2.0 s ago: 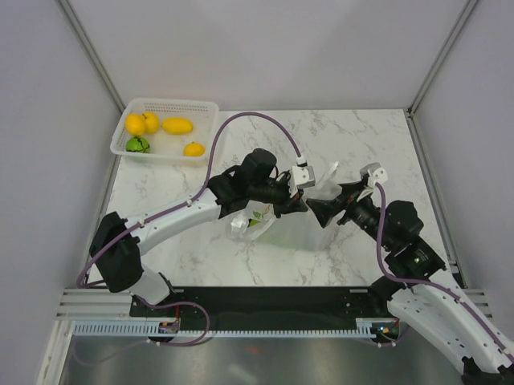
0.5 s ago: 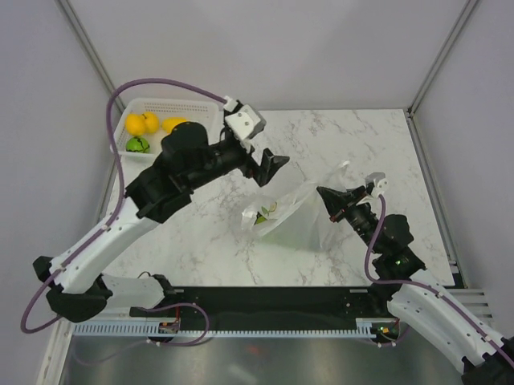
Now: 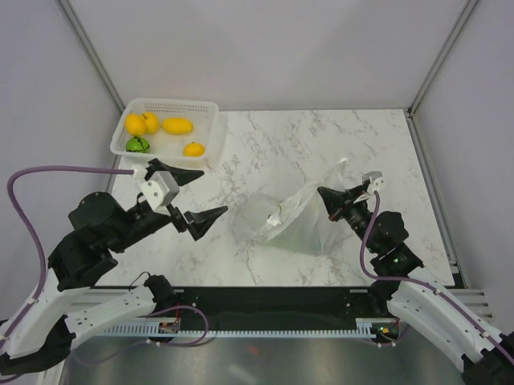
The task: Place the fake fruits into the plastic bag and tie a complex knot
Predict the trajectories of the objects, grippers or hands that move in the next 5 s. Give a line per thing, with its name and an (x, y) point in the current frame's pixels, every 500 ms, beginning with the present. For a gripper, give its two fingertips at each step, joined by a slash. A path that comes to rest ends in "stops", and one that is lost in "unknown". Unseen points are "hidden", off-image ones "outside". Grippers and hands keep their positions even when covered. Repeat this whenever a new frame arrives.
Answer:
translucent white plastic bag: (294, 217) (295, 217) (296, 217) (297, 218) (298, 218) (291, 211) (267, 195) (268, 196) (272, 201) (274, 206) (273, 208)
robot's left gripper: (207, 172)/(229, 204) (241, 205)/(248, 239) (250, 197)/(254, 231) (261, 189)/(259, 223) (271, 202)/(265, 222) (269, 201)/(269, 201) (226, 133)/(226, 133) (241, 154)/(241, 154) (253, 173)/(253, 173) (266, 193)/(266, 193) (264, 195)/(264, 195)
robot's right gripper: (319, 187)/(319, 187) (320, 187)/(320, 187) (320, 187)/(320, 187) (317, 190)/(317, 190) (315, 192)/(315, 192) (315, 189)/(315, 189) (298, 161)/(298, 161) (295, 167)/(295, 167) (298, 170)/(298, 170) (293, 181)/(293, 181) (287, 186)/(287, 186)

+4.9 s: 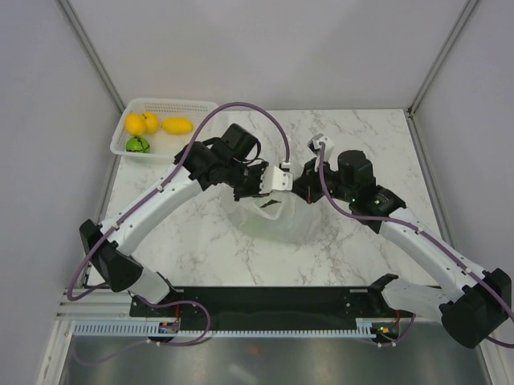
robot's left gripper: (263, 196)/(263, 196) (260, 193)/(260, 193) (260, 192)/(260, 192) (262, 194)/(262, 194) (264, 197)/(264, 197) (268, 192)/(268, 192) (269, 187)/(269, 187) (270, 182)/(270, 182) (262, 180)/(262, 180) (245, 163)/(245, 163) (244, 161)/(244, 161)
robot's right gripper: (288, 187)/(288, 187) (285, 183)/(285, 183) (287, 189)/(288, 188) (286, 197)/(293, 189) (285, 202)/(296, 188) (294, 196)/(302, 188) (303, 184)/(309, 181) (298, 176)/(315, 173) (287, 169)/(308, 165) (278, 177)/(297, 161) (299, 159)/(299, 159)

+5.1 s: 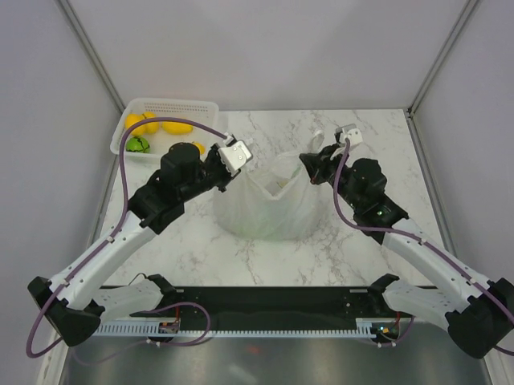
robot's left gripper: (243, 160)/(243, 160) (242, 159)/(242, 159) (242, 157)/(242, 157) (245, 158)/(245, 158) (245, 162)/(245, 162) (245, 163)/(245, 163) (247, 172)/(247, 172) (267, 190)/(267, 190) (260, 202)/(260, 202) stops
robot's right gripper: (302, 155)/(302, 155) (313, 163)/(313, 163) (316, 169)/(316, 169) (294, 174)/(316, 169) (295, 187)/(316, 177) (303, 187)/(320, 179) (303, 177)/(303, 177) (297, 178)/(297, 178) (291, 184)/(291, 184) (288, 197)/(292, 192) (285, 205)/(297, 189)

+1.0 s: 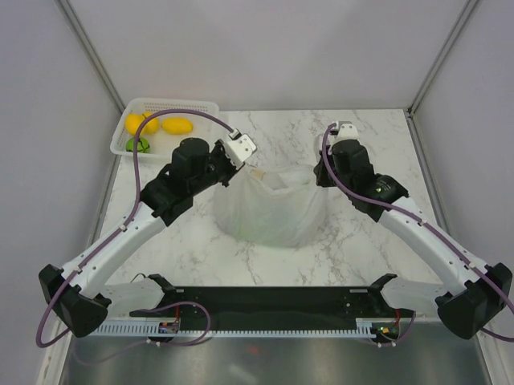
robot's left gripper: (242, 157)/(242, 157) (245, 158)/(245, 158) (245, 162)/(245, 162) (245, 163)/(245, 163) (247, 172)/(247, 172) (267, 190)/(267, 190) (260, 202)/(260, 202) (261, 201)/(261, 201) (261, 199)/(261, 199) (259, 196)/(259, 196) (264, 199)/(264, 199)
robot's right gripper: (316, 169)/(316, 169) (294, 174)/(316, 169) (295, 187)/(316, 178) (303, 187)/(320, 179) (303, 177)/(303, 177) (297, 178)/(297, 178) (291, 184)/(291, 184) (288, 197)/(292, 192) (285, 205)/(297, 189) stops

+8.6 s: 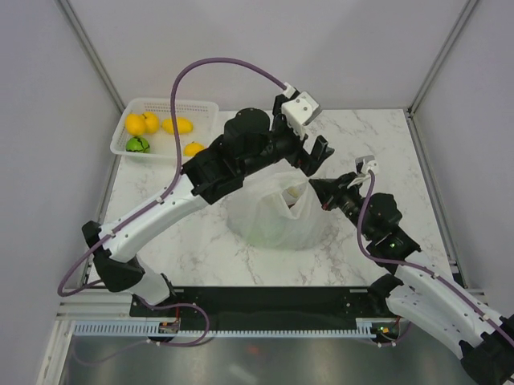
translucent white plastic bag: (279, 210) (283, 209) (292, 208) (300, 210) (303, 216) (304, 217) (305, 215) (303, 213) (303, 212) (298, 209) (291, 205)
robot's left gripper: (308, 123)/(333, 150) (318, 134)/(337, 150) (349, 147)/(349, 147) (329, 197)/(329, 197) (308, 190)/(308, 190) (318, 210)/(318, 210) (310, 200)/(310, 200) (304, 180)/(304, 180) (303, 173)/(303, 173) (292, 182)/(292, 182) (291, 153)/(291, 153)
robot's right gripper: (311, 179)/(311, 179) (312, 179)/(312, 179) (324, 175)/(324, 175) (328, 177)/(328, 177) (323, 181)/(323, 181) (324, 182)/(324, 182) (325, 187)/(325, 187) (321, 184)/(321, 184) (312, 180)/(312, 180) (310, 180)/(310, 180) (295, 177)/(295, 177)

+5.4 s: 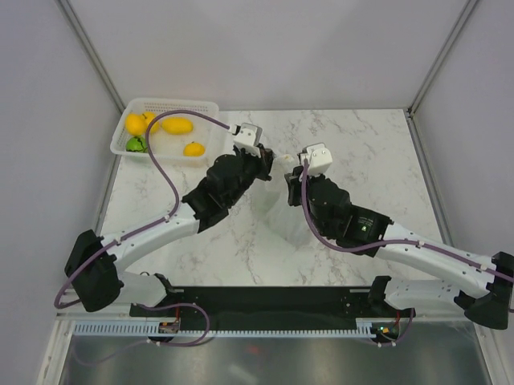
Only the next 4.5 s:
translucent white plastic bag: (286, 204) (286, 209) (288, 210) (289, 214) (288, 213) (286, 211) (276, 203) (273, 201) (276, 201) (278, 201)
robot's left gripper: (274, 149)/(274, 149) (270, 175)/(270, 175) (291, 196)/(291, 196) (300, 187)/(300, 187) (302, 168)/(302, 168) (305, 161)/(305, 161) (296, 159)/(296, 159) (292, 174)/(292, 174) (300, 168)/(300, 168) (303, 169)/(303, 169)
robot's right gripper: (286, 174)/(286, 174) (300, 184)/(300, 184) (305, 184)/(305, 184) (307, 185)/(307, 185) (302, 187)/(302, 187) (292, 181)/(292, 181) (271, 170)/(271, 170) (265, 183)/(265, 183) (269, 188)/(269, 188) (269, 190)/(269, 190)

